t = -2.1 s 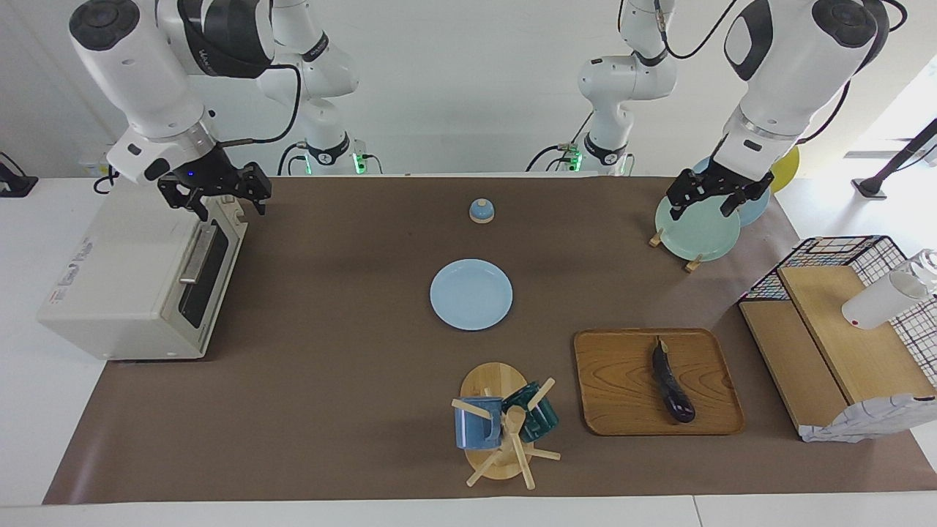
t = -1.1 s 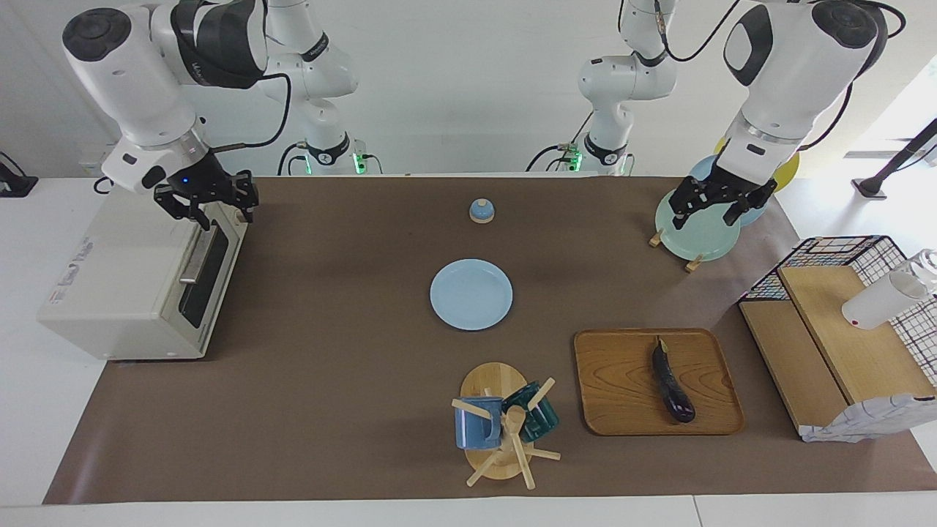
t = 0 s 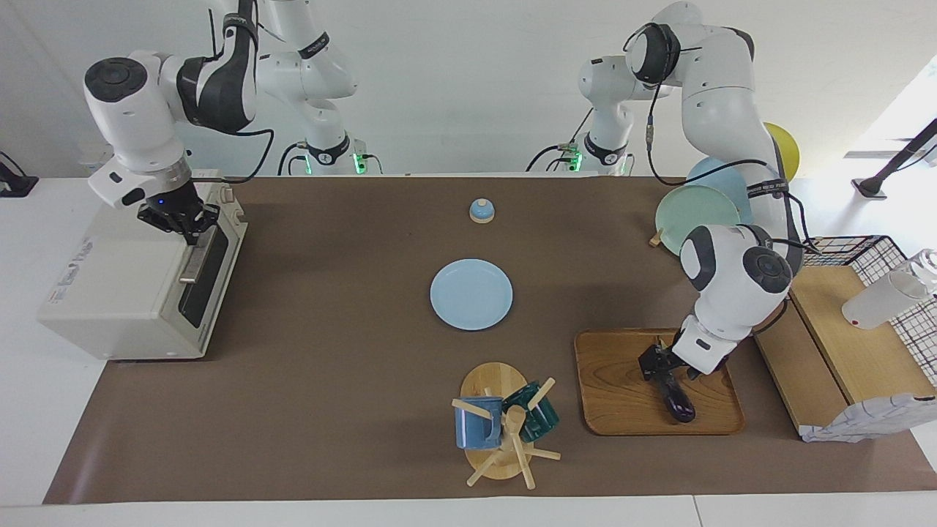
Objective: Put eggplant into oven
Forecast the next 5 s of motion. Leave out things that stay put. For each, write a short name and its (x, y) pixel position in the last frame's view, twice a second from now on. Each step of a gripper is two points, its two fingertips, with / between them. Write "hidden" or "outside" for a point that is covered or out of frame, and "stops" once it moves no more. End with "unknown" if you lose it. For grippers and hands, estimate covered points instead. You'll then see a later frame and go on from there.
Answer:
dark purple eggplant: (674, 385) (674, 385) (672, 383) (639, 351) (573, 297) (503, 282) (482, 287) (478, 289) stops
oven door with glass window: (209, 278) (209, 278) (209, 278) (214, 278) (225, 279) (248, 291) (255, 296) stops
robot's left gripper: (650, 379)/(691, 377) (644, 378)/(682, 378) (651, 380)/(672, 380) (650, 345)/(664, 344) (553, 287)/(567, 286) (490, 279)/(503, 280) (468, 287)/(480, 287) (464, 285)/(477, 286) (459, 286)/(486, 288) (528, 294)/(568, 291) (637, 280)/(678, 279)
robot's right gripper: (192, 242)/(192, 242) (195, 243)/(195, 243) (200, 244)/(200, 244) (200, 248)/(200, 248) (252, 267)/(252, 267) (289, 295)/(290, 295) (298, 303)/(298, 303) (332, 302)/(332, 302) (338, 297)/(363, 294) (348, 290)/(391, 283) (462, 273)/(504, 270)

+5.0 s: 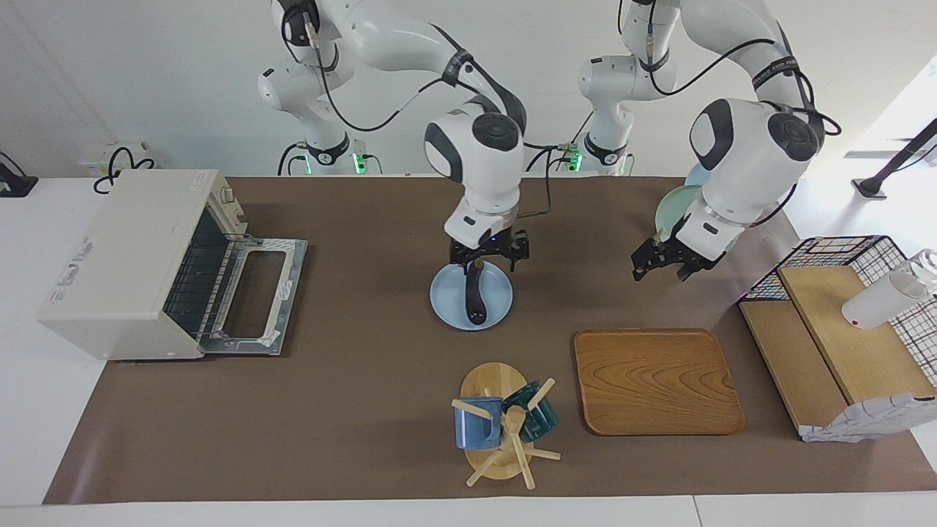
dark purple eggplant: (476, 293) (476, 293) (476, 293) (467, 291) (441, 290) (374, 288) (267, 278) (207, 286) (182, 285) (183, 285) (189, 289)
light blue plate: (471, 294) (471, 294) (471, 294) (465, 294) (445, 293) (390, 291) (286, 281) (227, 285) (200, 284) (201, 284) (209, 285)
robot's left gripper: (638, 279)/(679, 279) (658, 253)/(704, 253) (664, 240)/(711, 240) (665, 223)/(712, 226) (672, 219)/(719, 221) (684, 214)/(731, 214) stops
robot's right gripper: (463, 273)/(506, 270) (503, 289)/(540, 285) (504, 292)/(518, 290) (509, 288)/(510, 288) (491, 281)/(492, 281) (434, 284)/(435, 284) (332, 274)/(333, 274) (264, 275)/(265, 275) (239, 274)/(240, 274) (231, 275)/(248, 272) (270, 280)/(279, 279)

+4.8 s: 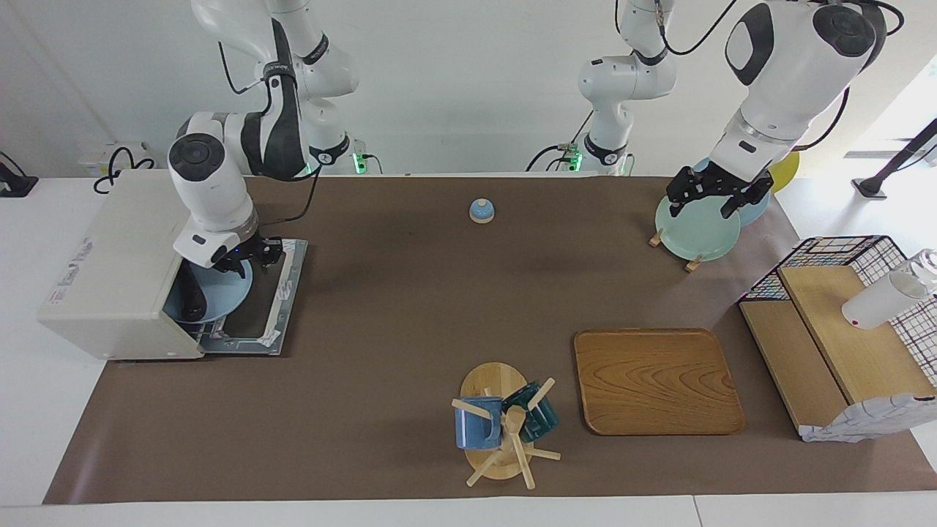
light blue plate: (208, 285) (211, 285) (210, 285) (207, 284) (194, 284) (180, 286) stops
oven door with glass window: (255, 296) (255, 296) (255, 296) (253, 294) (236, 285) (213, 278) stops
robot's right gripper: (244, 275)/(265, 272) (300, 294)/(301, 294) (299, 297)/(299, 297) (299, 298)/(299, 298) (270, 279)/(270, 278) (200, 251)/(202, 251) (190, 216)/(232, 209) (190, 211)/(244, 202) (196, 205)/(250, 196) (197, 201)/(250, 194) (190, 199)/(244, 193)

